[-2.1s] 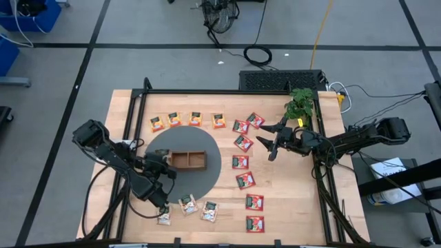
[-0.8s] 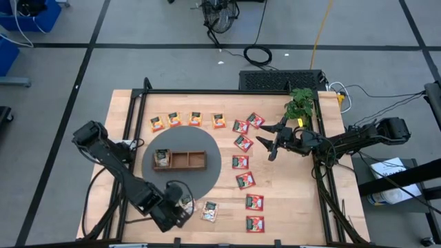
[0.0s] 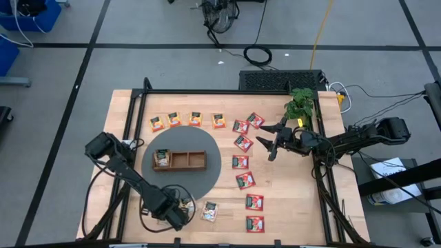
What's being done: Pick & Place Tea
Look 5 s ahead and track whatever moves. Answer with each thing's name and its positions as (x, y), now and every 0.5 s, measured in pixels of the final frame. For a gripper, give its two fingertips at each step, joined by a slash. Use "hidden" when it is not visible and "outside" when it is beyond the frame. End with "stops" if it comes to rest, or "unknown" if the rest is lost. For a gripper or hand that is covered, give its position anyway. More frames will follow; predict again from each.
robot's left gripper: (161, 216)/(168, 217) (158, 219)/(164, 220) (168, 217)/(174, 219) (159, 218)/(174, 222) (154, 222)/(170, 222) (158, 222)/(172, 222) (165, 224)/(170, 224) (163, 203)/(163, 203) (160, 165)/(160, 165) (163, 161)/(164, 161) (162, 162)/(166, 163)

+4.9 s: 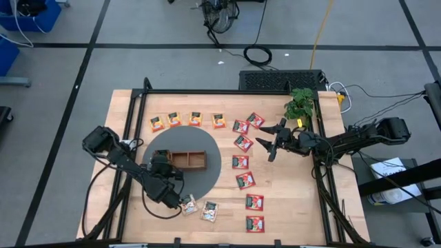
robot's left gripper: (162, 162)/(166, 163) (157, 162)/(168, 164) (163, 166)/(173, 170) (163, 167)/(163, 168) (163, 168)/(164, 168) (159, 162)/(160, 162) (159, 157)/(159, 158) (162, 163)/(163, 163) (196, 201)/(203, 207) (197, 207)/(208, 209) (225, 206)/(232, 211)

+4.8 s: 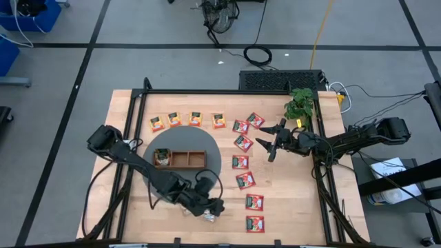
robot's left gripper: (218, 205)/(226, 209) (227, 208)/(232, 216) (219, 208)/(226, 214) (189, 214)/(201, 216) (161, 219)/(173, 221) (144, 219)/(157, 217) (151, 203)/(163, 201) (145, 207)/(158, 205) (158, 213)/(170, 215) (165, 216)/(178, 214) (166, 224)/(179, 222)

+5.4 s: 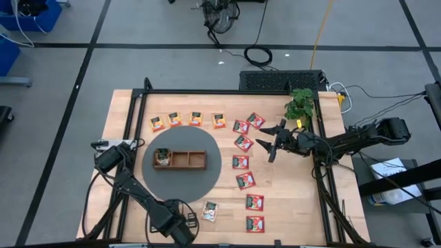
robot's left gripper: (175, 224)/(178, 223) (171, 210)/(172, 210) (168, 168)/(168, 168) (163, 153)/(163, 153) (166, 155)/(167, 156) (158, 158)/(164, 159) (154, 160)/(162, 161) (161, 158)/(169, 161) (209, 196)/(211, 204) (201, 210)/(210, 217) (214, 208)/(222, 216)

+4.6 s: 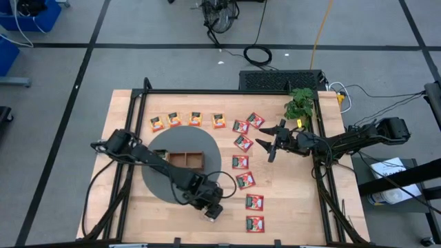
white tea bag: (209, 211) (206, 212) (203, 213) (192, 220) hidden (189, 223) (189, 223) hidden hidden hidden hidden
robot's left gripper: (203, 210)/(213, 218) (214, 208)/(222, 215) (210, 215)/(217, 221) (195, 222)/(202, 225) (201, 217)/(206, 220) (189, 224)/(196, 228) (182, 222)/(197, 227) (177, 232)/(193, 236) (180, 231)/(190, 235) (184, 233)/(186, 234) (169, 186)/(170, 187)

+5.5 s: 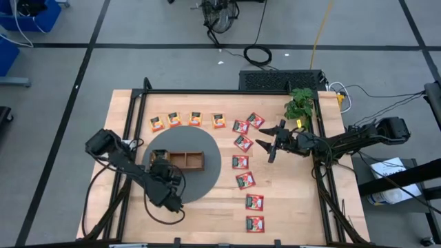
robot's left gripper: (157, 165)/(159, 165) (160, 158)/(162, 159) (154, 159)/(160, 160) (149, 160)/(159, 162) (149, 159)/(161, 161) (153, 159)/(164, 162) (151, 164)/(154, 165) (157, 166)/(157, 166) (156, 163)/(157, 163) (160, 164)/(160, 164) (162, 160)/(164, 161)

